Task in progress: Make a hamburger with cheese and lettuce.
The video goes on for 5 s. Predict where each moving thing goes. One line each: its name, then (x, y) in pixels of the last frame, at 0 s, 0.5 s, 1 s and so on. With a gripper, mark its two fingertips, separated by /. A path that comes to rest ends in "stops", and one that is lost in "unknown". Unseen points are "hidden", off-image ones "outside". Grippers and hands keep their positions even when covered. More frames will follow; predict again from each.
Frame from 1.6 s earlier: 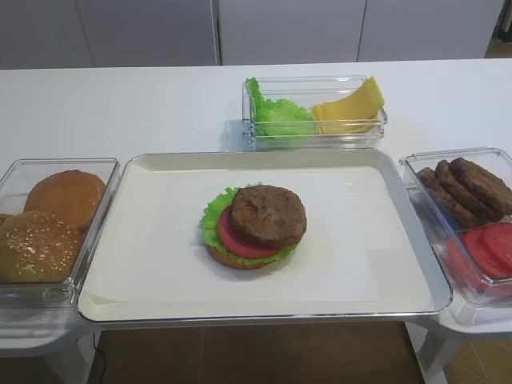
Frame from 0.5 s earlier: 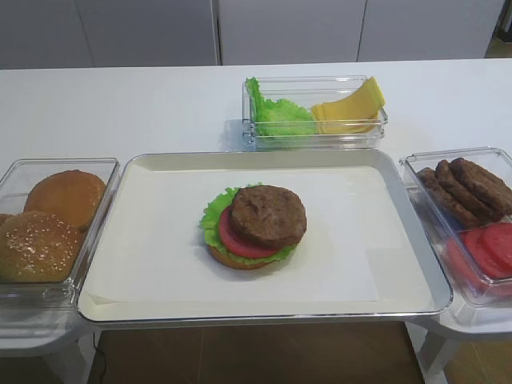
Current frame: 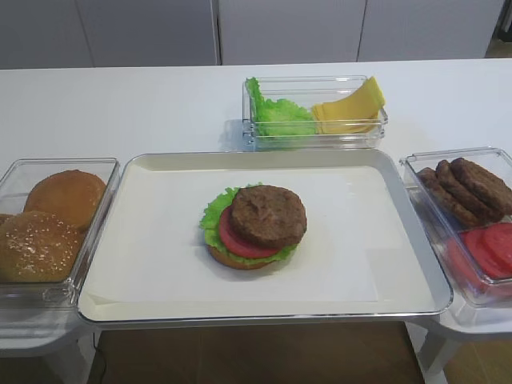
yellow cheese slice: (353, 106) (353, 106) (353, 106) (353, 106) (353, 106) (353, 106) (355, 105) (359, 102) (367, 91) (376, 77) (385, 58)
robot's right gripper: outside outside (475, 63)/(510, 73) (394, 64)/(415, 69) (372, 79)/(389, 83) (371, 83)/(383, 86) (375, 84)/(376, 84) (376, 80)/(376, 80) (380, 56)/(380, 56) (382, 39)/(382, 39) (387, 16)/(387, 16)

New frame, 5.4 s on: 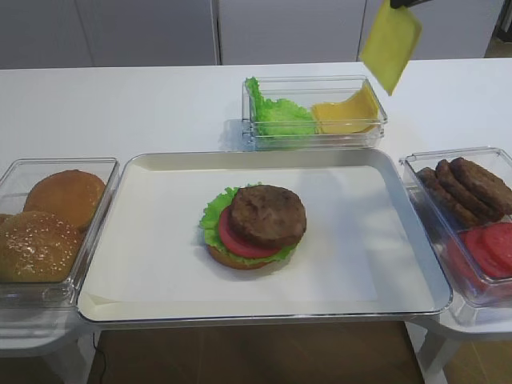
yellow cheese slice: (390, 45) (354, 66) (278, 114) (267, 152) (258, 183) (258, 193) (258, 202) (259, 209) (262, 209) stops
robot's right gripper: outside (353, 18)/(353, 18) (271, 62)/(271, 62) (246, 93)/(247, 93) (246, 146)/(246, 146) (230, 160)/(231, 160) (237, 168)/(237, 168) (253, 164)/(253, 164) (260, 160)/(260, 160) (265, 168)/(265, 168) (265, 164)/(265, 164)

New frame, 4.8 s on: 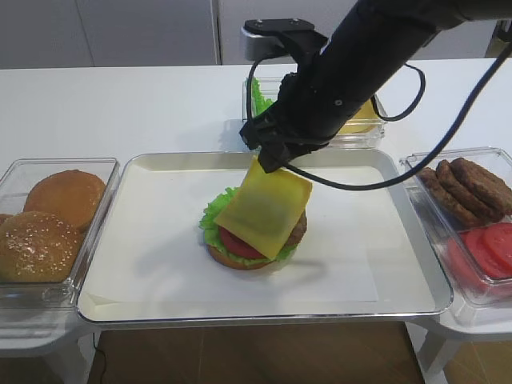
robot's right gripper: (265, 165)/(266, 165) (263, 165)/(269, 163) (260, 168)/(286, 160) (330, 138)/(362, 128) (470, 112)/(510, 112) outside outside outside stops

